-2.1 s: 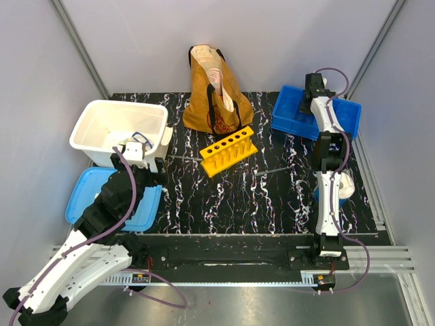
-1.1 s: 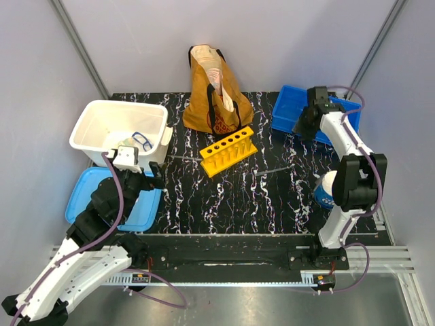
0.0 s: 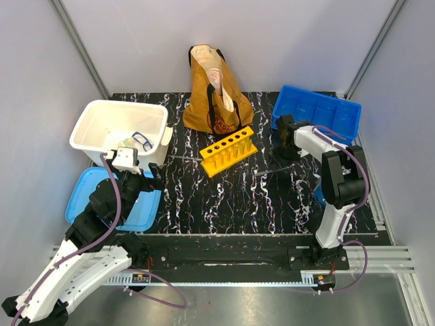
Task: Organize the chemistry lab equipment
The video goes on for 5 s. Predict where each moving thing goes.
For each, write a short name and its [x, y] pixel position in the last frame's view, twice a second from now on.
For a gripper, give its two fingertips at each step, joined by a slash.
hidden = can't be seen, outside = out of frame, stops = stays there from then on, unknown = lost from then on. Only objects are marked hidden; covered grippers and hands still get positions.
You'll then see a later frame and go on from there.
short glass test tube: [273, 170] [273, 170] [277, 167] [292, 139] [307, 114] [323, 110] [321, 117] stops
robot's left gripper: [139, 161]/[166, 164] [140, 161]/[166, 164] [140, 161]/[166, 164] [140, 161]/[167, 164] [138, 161]/[165, 164] [138, 161]/[165, 164] [139, 160]/[166, 164] [139, 160]/[166, 164] [148, 157]/[174, 161] [150, 135]/[176, 131] [167, 135]/[182, 125]
robot's right gripper: [271, 166]/[274, 171] [272, 171]/[274, 175] [277, 169]/[277, 169] [279, 146]/[279, 146] [312, 112]/[312, 112] [327, 104]/[327, 104] [327, 117]/[328, 118] [322, 114]/[329, 117] [280, 128]/[287, 130] [258, 157]/[267, 159] [261, 160]/[276, 162]

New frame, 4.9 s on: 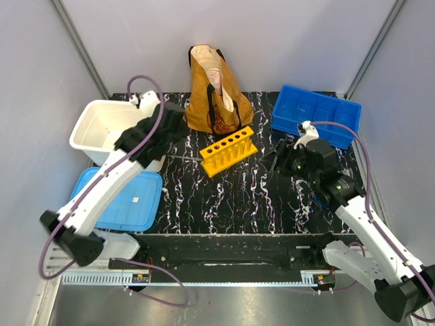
robot's left gripper: [165, 136]/[182, 126] [179, 143]/[190, 133] [181, 150]/[188, 141] [185, 151]/[190, 145] [190, 147]/[195, 140] [192, 149]/[197, 142] [191, 155]/[196, 148] [192, 157]/[197, 150] [193, 158]/[198, 150] [197, 159]/[202, 151] [201, 162]/[206, 153]

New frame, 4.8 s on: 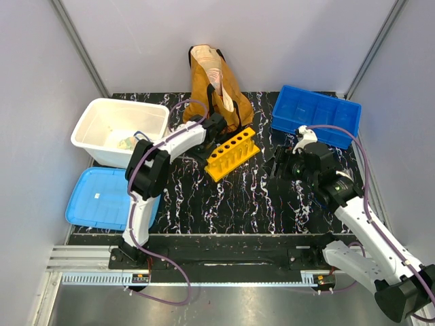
long glass test tube: [186, 158] [186, 158] [186, 158] [186, 158] [186, 157] [186, 155] [186, 154] [190, 139] [208, 144] [221, 146] [237, 138]
robot's left gripper: [201, 162]/[206, 154] [195, 156]/[201, 147] [185, 152]/[191, 143] [191, 154]/[198, 145] [194, 160]/[199, 152] [195, 163]/[198, 159] [196, 158]/[196, 158] [197, 143]/[197, 143] [211, 160]/[211, 160] [223, 161]/[223, 161] [221, 162]/[228, 165]
robot's right gripper: [263, 165]/[279, 165] [262, 165]/[279, 165] [263, 165]/[279, 165] [262, 165]/[279, 166] [262, 165]/[279, 166] [263, 164]/[280, 164] [263, 164]/[280, 164] [259, 161]/[275, 163] [244, 145]/[254, 146] [224, 146]/[230, 147] [225, 146]/[225, 146]

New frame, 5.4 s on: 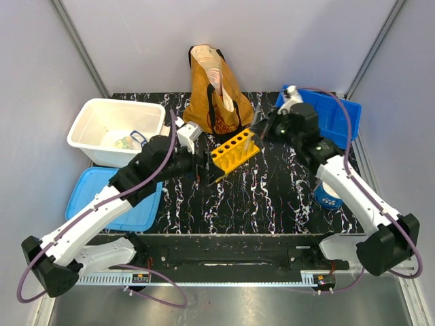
long glass test tube: [251, 128] [330, 108] [332, 112] [330, 114] [329, 114] [329, 114] [329, 114] [328, 115] [326, 116] stops
robot's left gripper: [206, 161]/[224, 171] [179, 157]/[201, 170] [161, 155]/[186, 164] [153, 154]/[179, 162] [155, 158]/[181, 166] [152, 157]/[178, 165] [153, 158]/[178, 165] [153, 158]/[178, 165] [151, 157]/[177, 163] [151, 156]/[176, 162] [154, 155]/[180, 160]
robot's right gripper: [251, 128]/[251, 128] [334, 103]/[334, 103] [335, 108]/[335, 108] [328, 106]/[332, 109] [315, 98]/[323, 101] [321, 98]/[330, 101] [335, 95]/[341, 98] [332, 104]/[337, 106] [330, 107]/[331, 107] [322, 114]/[326, 116] [326, 83]/[345, 92]

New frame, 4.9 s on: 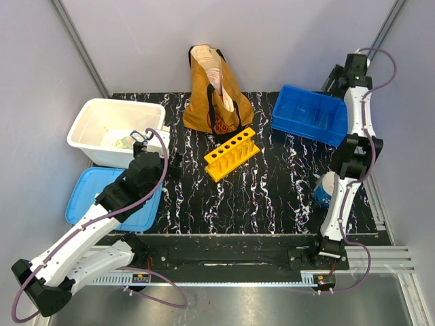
light blue lid: [113, 199] [113, 199] [113, 199] [113, 199] [118, 200] [126, 206] [137, 211] [147, 210] [154, 211] stops
robot's left gripper: [152, 155]/[179, 160] [157, 159]/[183, 163] [149, 190]/[169, 187] [152, 197]/[169, 192] [159, 203]/[169, 201] [172, 204]/[172, 204] [182, 204]/[182, 204] [191, 206]/[191, 206] [194, 212]/[194, 212] [194, 214]/[194, 214] [187, 213]/[191, 213]
robot's right gripper: [326, 89]/[343, 98] [265, 114]/[289, 116] [267, 136]/[289, 139] [275, 132]/[297, 135] [279, 134]/[302, 137] [278, 140]/[301, 143] [258, 153]/[273, 151] [231, 180]/[238, 163] [209, 211]/[206, 186] [197, 206]/[190, 188] [191, 202]/[189, 199]

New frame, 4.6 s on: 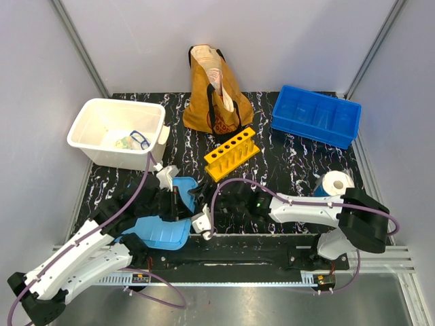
light blue lid: [156, 213] [156, 214] [159, 199] [162, 182] [166, 172] [168, 179] [167, 184] [168, 180] [168, 176] [168, 175] [169, 161]
robot's left gripper: [193, 214]/[193, 214] [182, 207]/[193, 209] [140, 160]/[166, 163] [116, 156]/[145, 157] [117, 149]/[146, 152] [122, 163]/[149, 164] [140, 176]/[159, 167] [149, 182]/[149, 182] [148, 188]/[149, 186] [148, 186]/[149, 185] [143, 186]/[147, 181]
robot's right gripper: [195, 207]/[189, 192] [194, 205]/[192, 201] [199, 200]/[198, 195] [194, 190]/[195, 184] [174, 176]/[176, 173] [169, 177]/[171, 175] [167, 183]/[168, 181] [167, 198]/[169, 196] [169, 199]/[179, 181] [151, 221]/[164, 196] [164, 198]/[167, 194]

